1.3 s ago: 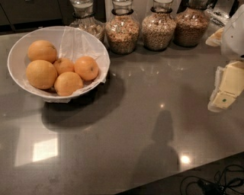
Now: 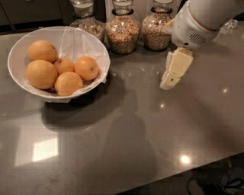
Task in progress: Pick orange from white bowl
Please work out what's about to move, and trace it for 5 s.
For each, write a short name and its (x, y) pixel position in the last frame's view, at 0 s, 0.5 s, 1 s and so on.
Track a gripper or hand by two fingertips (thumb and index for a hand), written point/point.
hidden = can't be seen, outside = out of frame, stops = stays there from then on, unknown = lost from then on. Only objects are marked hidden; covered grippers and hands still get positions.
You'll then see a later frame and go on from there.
robot gripper: (164, 87)/(164, 30) (153, 83)/(152, 26) (141, 79)/(139, 22) (130, 76)/(128, 18) (120, 74)/(117, 18) (113, 74)/(109, 20) (107, 75)/(104, 28) (101, 74)/(97, 35) (97, 73)/(93, 37) (92, 74)/(86, 39) (91, 76)/(84, 43)

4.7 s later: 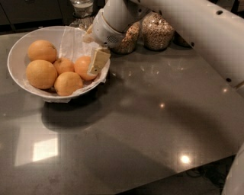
orange: (87, 68) (87, 68) (87, 68) (87, 68) (87, 68) (86, 68) (86, 68) (86, 66) (85, 63) (85, 53) (85, 48)
robot gripper: (90, 74)/(84, 40) (91, 77)/(84, 44) (91, 80)/(84, 48) (90, 81)/(83, 50) (88, 82)/(81, 53) (85, 81)/(79, 56) (85, 80)/(79, 56) (85, 78)/(78, 54) (85, 75)/(77, 51) (86, 66)/(75, 40) (88, 61)/(73, 37)
human hand: outside outside outside outside outside outside outside outside (98, 7)/(95, 11) (59, 27)/(55, 32) outside

